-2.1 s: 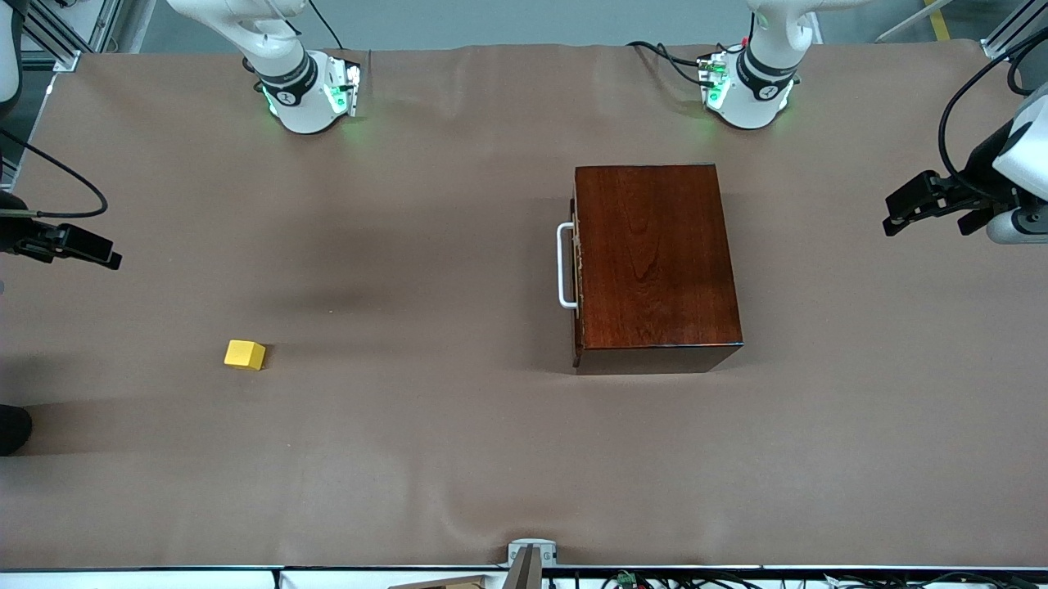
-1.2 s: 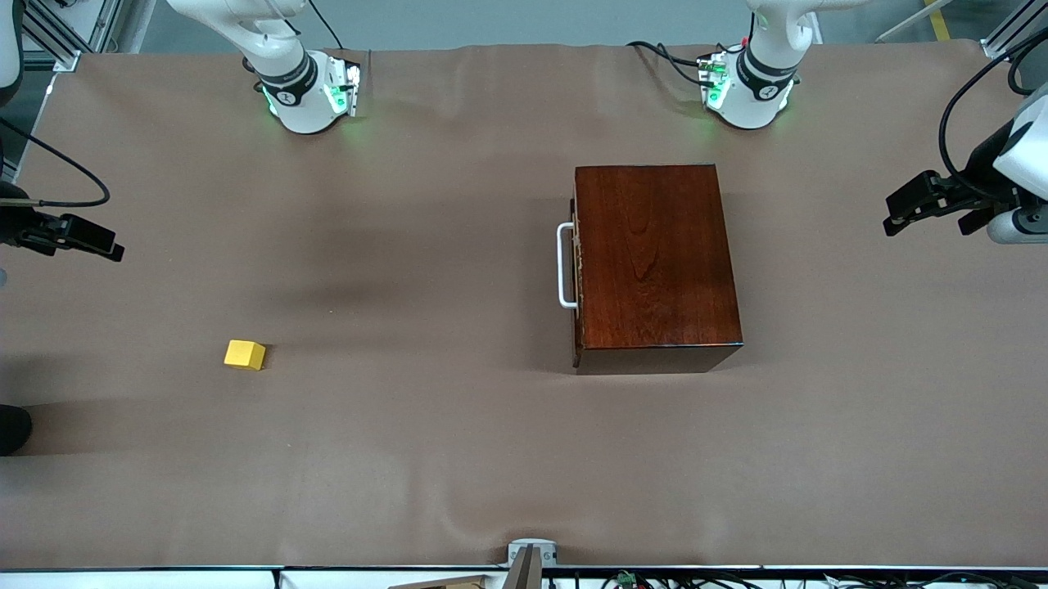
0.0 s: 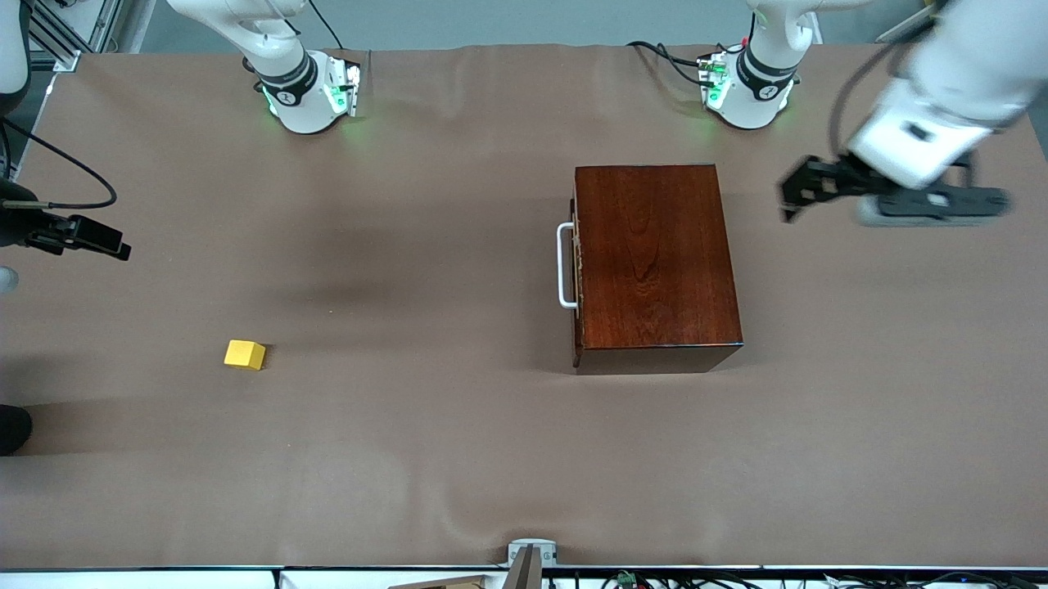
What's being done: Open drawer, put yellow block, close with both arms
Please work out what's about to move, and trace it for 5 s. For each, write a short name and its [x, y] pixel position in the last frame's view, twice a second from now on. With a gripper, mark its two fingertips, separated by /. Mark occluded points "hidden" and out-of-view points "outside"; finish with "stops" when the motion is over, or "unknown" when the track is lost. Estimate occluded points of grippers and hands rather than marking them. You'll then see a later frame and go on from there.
wooden drawer with white handle: [642, 267] [642, 267] [642, 267] [642, 267] [642, 267] [642, 267] [642, 267] [642, 267] [634, 267] [621, 267] [609, 267]
robot's left gripper: [787, 218]/[855, 217] [600, 190]/[661, 184] [512, 181]/[568, 181] [505, 205]/[554, 205] [519, 228]/[564, 228] [525, 236]/[569, 237] [523, 246]/[567, 245] [524, 254]/[567, 252] [516, 261]/[559, 258] [496, 261]/[540, 258] [484, 260]/[528, 259]
robot's right gripper: [66, 249]/[126, 254] [67, 249]/[127, 254] [86, 271]/[143, 275] [137, 320]/[188, 325] [169, 345]/[215, 350] [195, 357]/[238, 361] [211, 353]/[253, 357] [218, 352]/[259, 355] [230, 353]/[254, 356] stops

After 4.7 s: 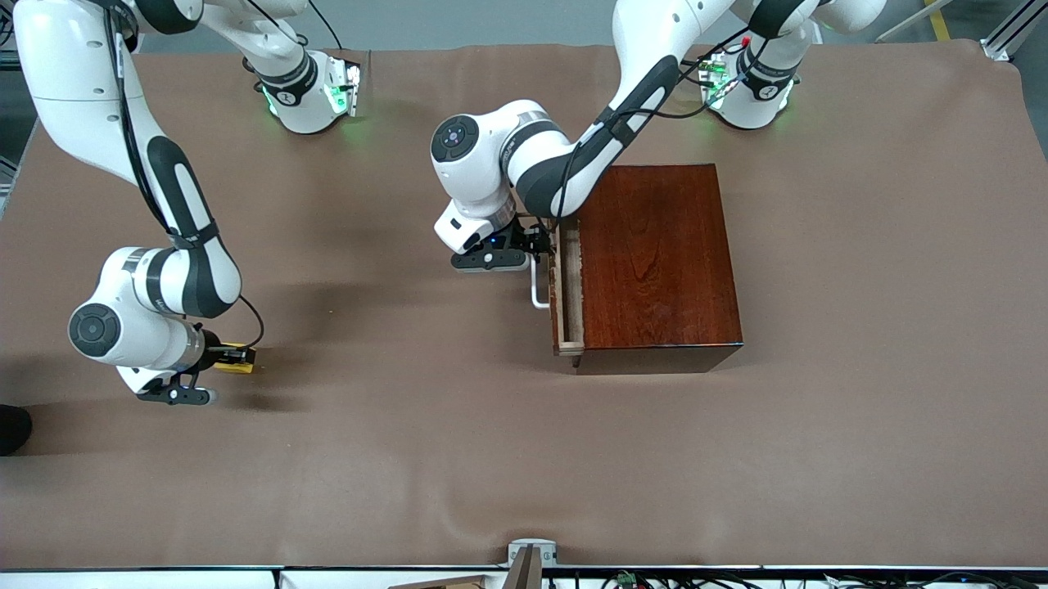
yellow block: [234, 358] [234, 358] [223, 357] [211, 355] [200, 353] [193, 355] [189, 350] [217, 337] [308, 322] [399, 307] [481, 293]
wooden drawer with white handle: [616, 267] [604, 267] [593, 267] [582, 268] [571, 268] [557, 268] stops
robot's left gripper: [491, 261]/[535, 259] [479, 259]/[524, 258] [473, 260]/[517, 259] [454, 260]/[500, 261] [445, 261]/[491, 263] [431, 254]/[477, 258] [417, 252]/[464, 258] [487, 251]/[543, 247] [685, 221]/[755, 221] [827, 216]/[895, 216] [850, 223]/[917, 223]
robot's right gripper: [224, 356]/[249, 358] [224, 356]/[249, 358] [220, 348]/[246, 350] [204, 350]/[232, 349] [189, 354]/[217, 348] [180, 358]/[208, 349] [173, 353]/[201, 337] [208, 347]/[228, 322] [295, 339]/[305, 308] [401, 317]/[401, 286] [480, 302]/[478, 273]

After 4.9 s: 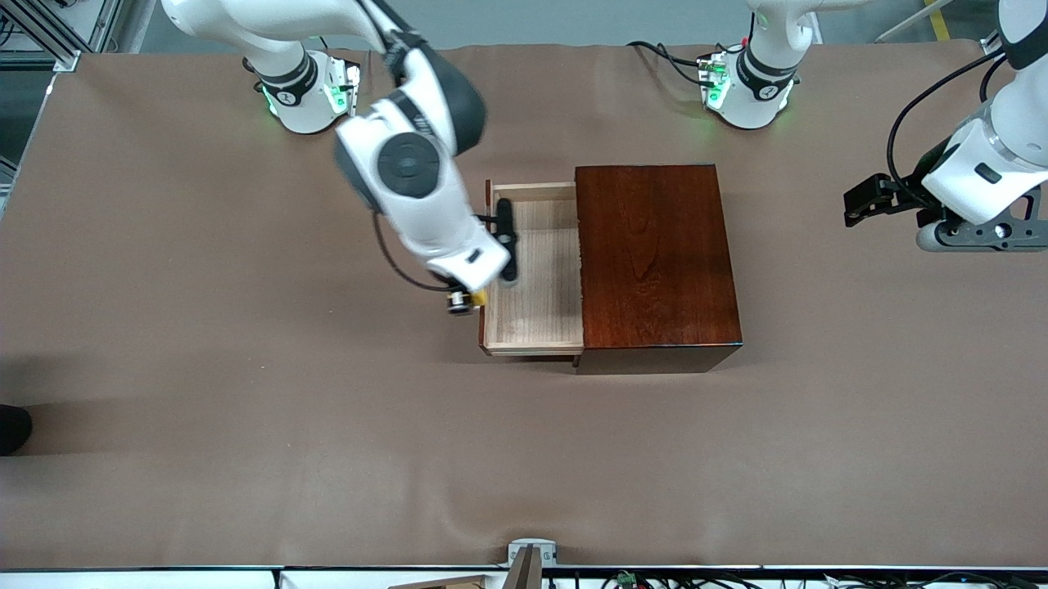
yellow block: [475, 294] [511, 283] [534, 281] stops
robot's left gripper: [850, 221]/[917, 221] [849, 227]/[916, 226] [853, 233]/[920, 231] [870, 238]/[936, 234] [868, 238]/[935, 234] [866, 238]/[933, 234] [794, 225]/[862, 231] [679, 192]/[742, 212] [566, 154]/[614, 193] [489, 174]/[507, 225] [465, 216]/[469, 263]
robot's right gripper: [470, 304]/[468, 275] [515, 295]/[512, 269] [537, 295]/[535, 270] [531, 309]/[529, 267] [485, 321]/[495, 274] [383, 327]/[409, 275] [274, 340]/[318, 293] [164, 333]/[220, 302] [111, 257]/[175, 245] [75, 235]/[140, 229] [75, 229]/[139, 227]

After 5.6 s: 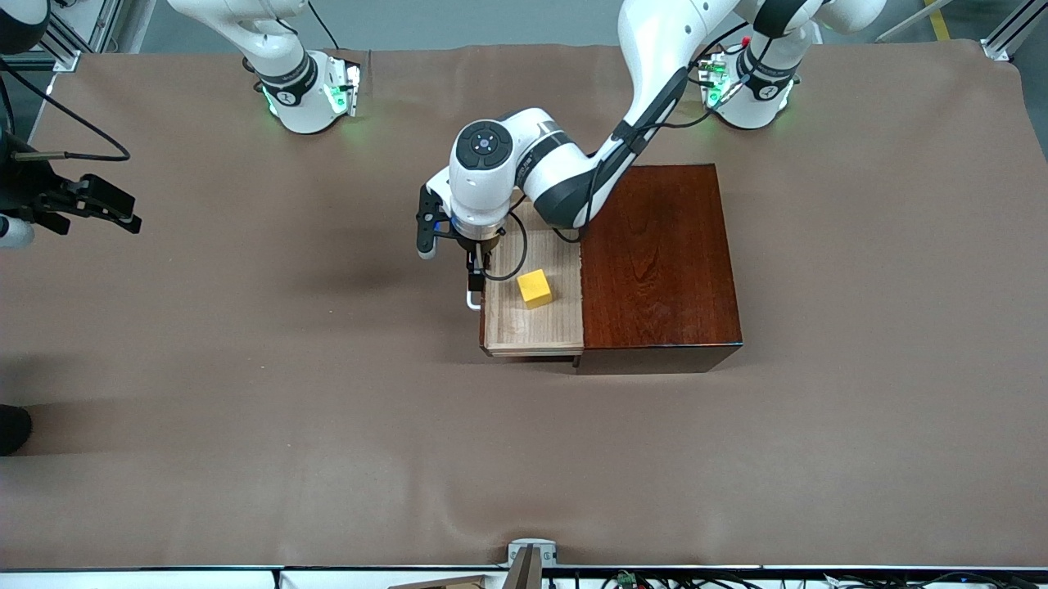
wooden drawer with white handle: [550, 268] [554, 268] [585, 268] [617, 267] [637, 267] stops
robot's left gripper: [475, 242]/[474, 284] [479, 242]/[477, 285] [511, 243]/[511, 286] [549, 245]/[550, 289] [570, 244]/[572, 288] [566, 245]/[573, 288] [504, 216]/[538, 245] [580, 207]/[643, 213] [768, 242]/[837, 226] [865, 265]/[924, 250] [862, 241]/[930, 241]
robot's right gripper: [71, 229]/[136, 227] [72, 229]/[137, 227] [72, 229]/[138, 227] [73, 229]/[138, 227] [73, 229]/[138, 227] [78, 232]/[143, 230] [76, 232]/[141, 230] [76, 233]/[142, 231] [87, 226]/[151, 223] [66, 215]/[133, 213] [59, 211]/[127, 210]

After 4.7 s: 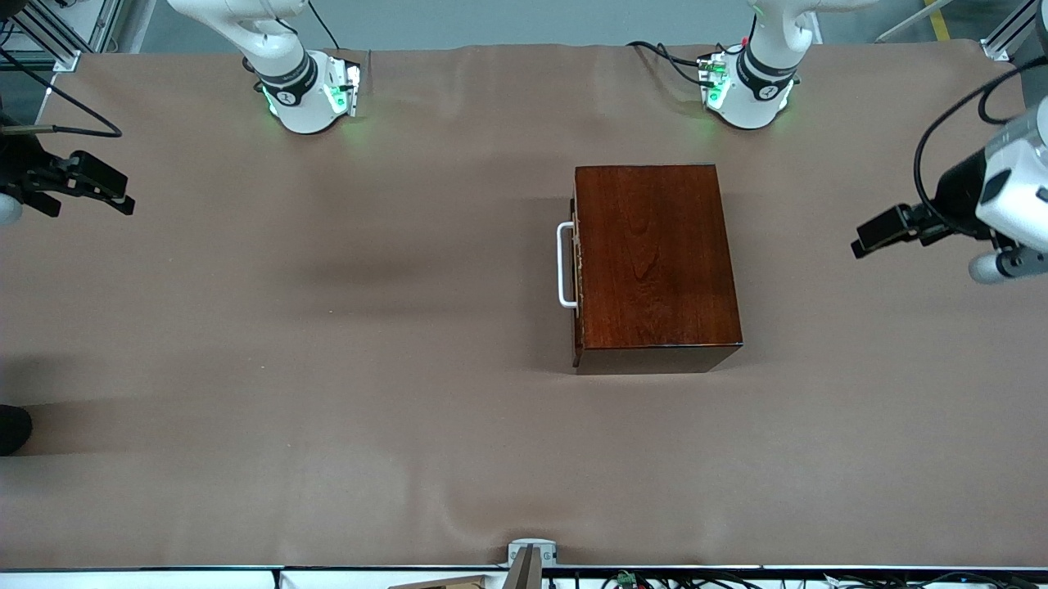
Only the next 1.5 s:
robot's left gripper: [858, 253]/[920, 241] [862, 242]/[931, 244] [876, 246]/[944, 245] [881, 247]/[949, 245]

